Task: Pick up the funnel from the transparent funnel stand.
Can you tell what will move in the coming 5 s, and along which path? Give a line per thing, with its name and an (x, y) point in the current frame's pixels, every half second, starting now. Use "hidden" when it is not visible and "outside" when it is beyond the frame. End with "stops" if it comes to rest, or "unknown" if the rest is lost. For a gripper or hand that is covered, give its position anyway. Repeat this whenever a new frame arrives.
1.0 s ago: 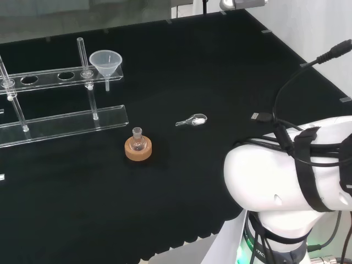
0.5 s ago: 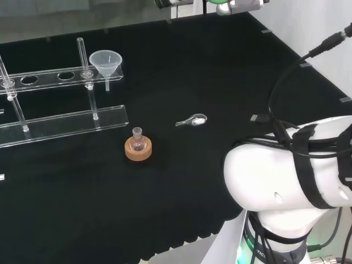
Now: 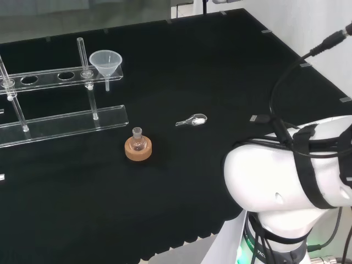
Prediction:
robot's hand: outside outside outside outside (107, 3) (96, 22) (97, 25) (78, 35) (92, 38) (88, 45) (93, 58)

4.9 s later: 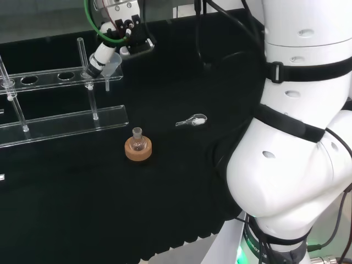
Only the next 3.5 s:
translucent plastic funnel: (106, 64) (106, 64) (106, 64) (106, 64) (106, 65) (106, 65) (106, 57) (106, 43)
robot's hand: (91, 55) (94, 61) (89, 55) (99, 61) (101, 62) (104, 68) (104, 62) (104, 50)

